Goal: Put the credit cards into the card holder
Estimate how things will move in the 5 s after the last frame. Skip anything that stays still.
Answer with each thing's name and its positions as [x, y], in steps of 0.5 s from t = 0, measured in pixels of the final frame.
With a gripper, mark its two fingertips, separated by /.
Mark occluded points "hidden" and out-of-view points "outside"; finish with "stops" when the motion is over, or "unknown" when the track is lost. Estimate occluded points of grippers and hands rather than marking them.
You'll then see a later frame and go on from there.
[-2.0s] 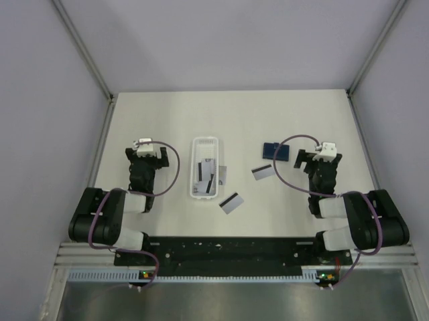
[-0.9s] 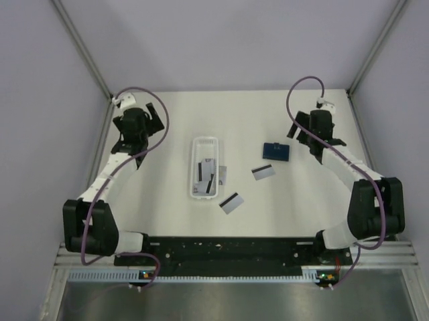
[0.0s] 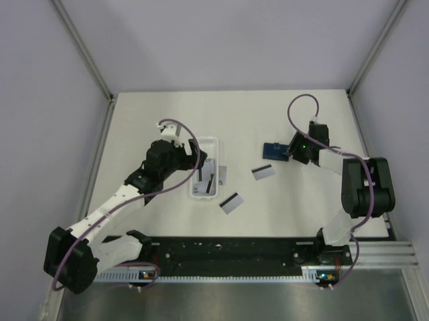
dark blue card holder: [276, 152] [270, 150] [271, 153] [274, 157] [277, 163] [277, 169] [277, 169] [275, 169] [264, 171] [251, 187] [245, 192]
robot's left gripper: [186, 153]/[205, 154] [192, 153]/[211, 155] [205, 153]/[225, 161] [232, 166]/[250, 184] [262, 193]/[272, 212] [269, 172]/[282, 190] [278, 168]/[288, 185] [280, 168]/[280, 168] [256, 169]/[257, 169] [247, 186]/[248, 186] [238, 185]/[239, 185]
robot's right gripper: [285, 152]/[293, 157] [282, 153]/[282, 153] [281, 151]/[281, 151] [286, 154]/[286, 154] [289, 160]/[289, 160] [289, 165]/[289, 165] [287, 165]/[287, 165] [288, 164]/[288, 164] [292, 153]/[303, 158] [277, 166]/[285, 167] [256, 187]/[266, 188]

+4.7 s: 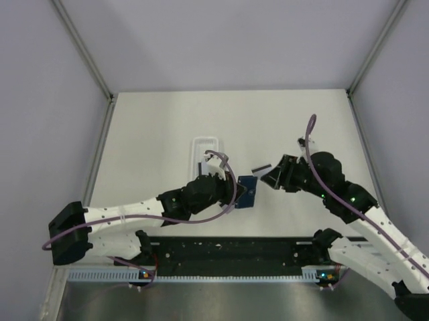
dark blue card holder: [246, 192] [245, 191] [243, 191] [241, 191] [240, 188] [239, 181] [253, 186] [251, 178] [243, 166] [238, 168] [236, 169]
robot's left gripper: [244, 188]/[245, 188] [237, 185]/[239, 185] [239, 186]/[240, 186] [240, 187]/[241, 187] [238, 185]/[239, 185] [236, 176]/[237, 176] [251, 181]/[252, 181] [252, 178]/[253, 178] [239, 161]/[240, 161] [236, 165]/[237, 165] [233, 165]/[234, 165]
robot's right gripper: [262, 178]/[272, 179] [251, 188]/[261, 189] [246, 188]/[255, 189] [245, 192]/[252, 193] [260, 187]/[265, 187] [266, 184]/[274, 185] [267, 184]/[279, 185] [272, 180]/[284, 183] [272, 173]/[280, 174] [253, 159]/[260, 159] [258, 162]/[265, 163]

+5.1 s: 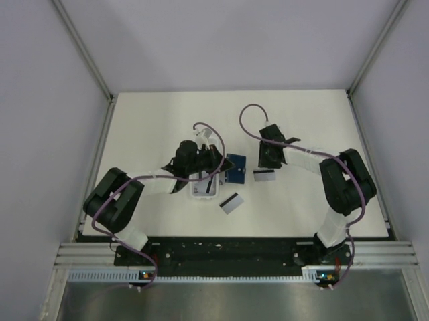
dark blue card holder: [235, 169] [242, 157] [246, 151] [245, 157] [244, 162] stops
grey card with black stripe: [264, 175] [263, 183] [262, 188] [262, 188] [262, 188] [262, 188] [262, 188] hidden hidden hidden [262, 188]
white plastic basket of cards: [204, 168] [204, 168] [203, 168] [199, 170] [195, 171] [191, 171] [183, 172] stops
robot's left gripper: [233, 165]/[233, 165] [236, 156]/[237, 156] [243, 150]/[247, 149] [230, 167]/[244, 164] [229, 174]/[242, 175] [221, 185]/[234, 186] [206, 192]/[218, 193] [211, 190]/[212, 190] [214, 198]/[215, 198] [217, 201]/[217, 201] [226, 200]/[226, 200]
robot's right gripper: [262, 166]/[269, 167] [262, 184]/[270, 184] [269, 197]/[280, 199] [269, 196]/[280, 197] [262, 185]/[273, 185] [260, 183]/[271, 183] [262, 182]/[272, 182] [252, 191]/[262, 189] [243, 197]/[251, 195] [231, 196]/[239, 193] [228, 197]/[235, 195]

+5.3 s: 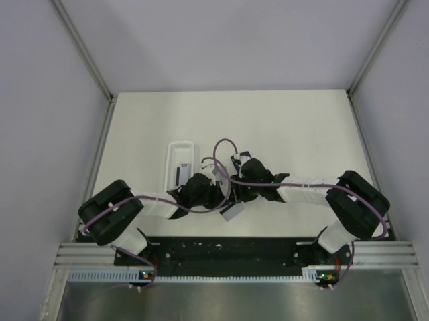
grey card with black stripe: [232, 211] [233, 221] [233, 226] [234, 228] [235, 227] stops
robot's left gripper: [228, 203]/[228, 203] [226, 214]/[226, 214] [227, 221]/[227, 221] [223, 224]/[223, 224] [228, 230]/[228, 230] [229, 232]/[229, 232] [223, 212]/[224, 212] [234, 207]/[234, 207] [239, 211]/[239, 211] [236, 214]/[236, 214] [234, 217]/[234, 217]
robot's right gripper: [230, 200]/[237, 199] [232, 211]/[239, 209] [231, 216]/[237, 214] [236, 213]/[243, 211] [248, 229]/[256, 230] [247, 237]/[255, 239] [245, 236]/[253, 239] [246, 236]/[254, 238] [247, 236]/[254, 238] [247, 236]/[254, 238] [243, 236]/[250, 238]

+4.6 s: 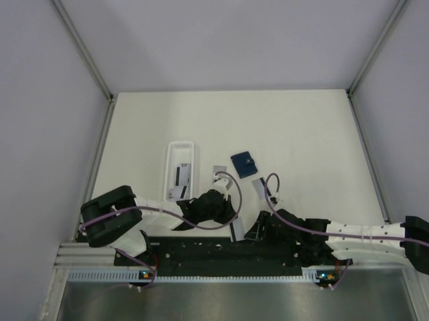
grey card with black stripe: [237, 229] [237, 230] [237, 230] [238, 229] [238, 226] [236, 220] [233, 214] [230, 207] [231, 207] [232, 210] [234, 211]
robot's left gripper: [236, 216]/[236, 216] [234, 217]/[234, 217] [234, 217]/[234, 217] [235, 218]/[235, 218] [232, 216]/[235, 217] [227, 201]/[236, 203] [216, 207]/[224, 209] [219, 206]/[226, 208] [225, 205]/[225, 205] [229, 210]/[229, 210] [231, 211]/[231, 211]
robot's right gripper: [246, 236]/[253, 238] [242, 236]/[248, 238] [243, 237]/[246, 238] [246, 237]/[247, 238] [246, 232]/[246, 232] [245, 225]/[245, 225] [243, 210]/[243, 210] [241, 212]/[241, 212] [237, 216]/[238, 216] stops

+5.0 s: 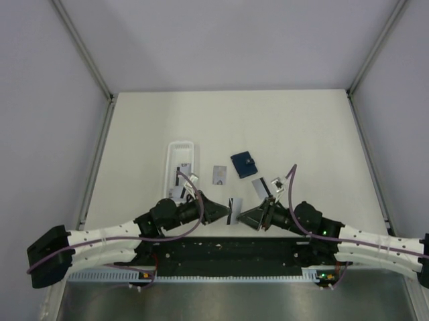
grey card with black stripe: [235, 211] [235, 214] [236, 216] [237, 214] [237, 214] [243, 209] [265, 198] [277, 199] [281, 201] stops
robot's left gripper: [231, 211]/[231, 211] [231, 212]/[231, 212] [232, 215]/[232, 215] [233, 213]/[233, 213] [233, 213]/[233, 213] [228, 207]/[233, 211] [217, 162]/[235, 162] [233, 166]/[249, 168] [241, 160]/[251, 160] [246, 161]/[253, 160] [250, 161]/[250, 161]
robot's right gripper: [238, 217]/[241, 215] [238, 214]/[242, 211] [239, 212]/[243, 210] [236, 215]/[238, 213] [238, 213]/[240, 211] [239, 212]/[239, 212] [266, 196]/[266, 196] [279, 200]/[279, 200] [281, 201]/[281, 201] stops

